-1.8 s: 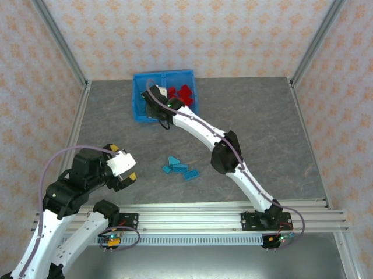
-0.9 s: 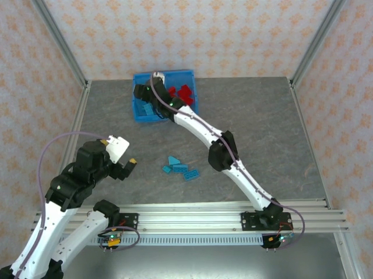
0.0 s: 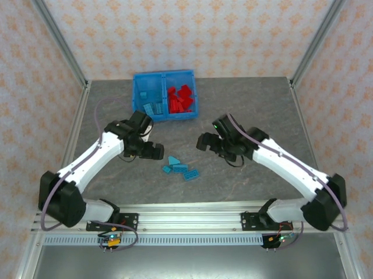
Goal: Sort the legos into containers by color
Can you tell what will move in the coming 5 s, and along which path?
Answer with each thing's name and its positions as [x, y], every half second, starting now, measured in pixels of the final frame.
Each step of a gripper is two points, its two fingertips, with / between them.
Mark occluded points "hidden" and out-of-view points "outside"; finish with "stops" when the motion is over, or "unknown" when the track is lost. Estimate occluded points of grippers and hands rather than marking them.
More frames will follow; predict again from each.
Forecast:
teal sloped lego: [174, 160] [174, 160] hidden hidden hidden hidden hidden [146, 96] hidden [146, 96] [146, 96]
robot's left gripper: [138, 154]/[159, 156] [156, 161]/[176, 155] [166, 164]/[179, 162] [168, 163]/[178, 161] [161, 123]/[170, 120] [145, 87]/[153, 82] [143, 91]/[152, 86] [138, 85]/[153, 76] [153, 139]/[172, 137] [143, 181]/[158, 168] [152, 168]/[169, 168]
robot's right gripper: [201, 146]/[221, 153] [220, 149]/[238, 160] [227, 154]/[245, 165] [230, 168]/[250, 173] [216, 164]/[235, 164] [213, 148]/[235, 148] [214, 140]/[237, 141] [203, 140]/[225, 142] [201, 141]/[222, 143] [213, 155]/[233, 156] [219, 158]/[239, 159]

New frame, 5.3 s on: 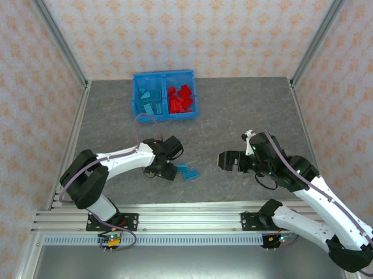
robot's left gripper: [155, 171]/[170, 176] [163, 169]/[170, 172] [163, 161]/[169, 163] [143, 101]/[150, 99] [148, 90]/[154, 88] [145, 83]/[155, 79] [139, 67]/[157, 66] [139, 125]/[155, 148] [129, 164]/[137, 191] [136, 175]/[139, 203] [139, 180]/[141, 208]
robot's right gripper: [221, 159]/[241, 159] [223, 159]/[243, 160] [217, 168]/[234, 167] [211, 162]/[229, 160] [210, 145]/[229, 146] [202, 137]/[223, 139] [199, 137]/[220, 140] [191, 153]/[210, 153] [172, 166]/[188, 159] [181, 169]/[188, 166] [176, 158]/[181, 157]

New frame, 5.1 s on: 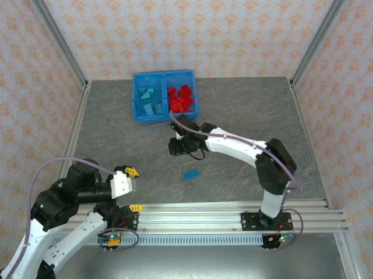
long blue studded lego: [191, 174] [191, 174] [191, 174] [191, 174] [191, 174] [191, 174] [191, 174] [191, 174] [191, 174] [189, 163] [182, 128]
robot's left gripper: [139, 176]/[143, 204] [110, 152]/[133, 154] [102, 151]/[127, 149] [98, 152]/[124, 150] [112, 151]/[136, 153] [157, 164]/[166, 184] [179, 170]/[182, 191] [193, 166]/[198, 179] [190, 174]/[193, 181] [189, 170]/[192, 175] [167, 99]/[173, 101]
robot's right gripper: [172, 151]/[177, 150] [140, 113]/[145, 113] [141, 112]/[145, 112] [138, 99]/[146, 101] [139, 97]/[150, 99] [198, 136]/[218, 138] [222, 174]/[241, 177] [224, 174]/[244, 178] [228, 176]/[247, 179] [228, 176]/[246, 179] [215, 164]/[234, 168]

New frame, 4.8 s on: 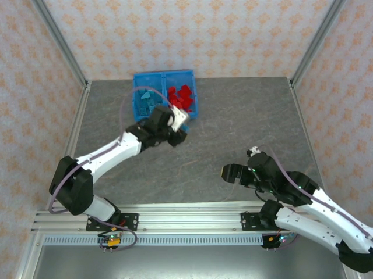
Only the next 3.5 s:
long blue studded lego: [182, 128] hidden hidden [152, 99] stops
robot's left gripper: [180, 130]/[185, 134] [152, 85]/[158, 84] [143, 83]/[150, 81] [136, 94]/[148, 91] [114, 125]/[136, 126] [110, 139]/[133, 140] [115, 139]/[135, 139] [114, 131]/[134, 130]
robot's right gripper: [224, 171]/[243, 175] [205, 156]/[223, 162] [197, 148]/[216, 156] [196, 144]/[216, 151] [246, 133]/[268, 141] [254, 130]/[273, 135] [256, 129]/[275, 135] [256, 128]/[275, 134]

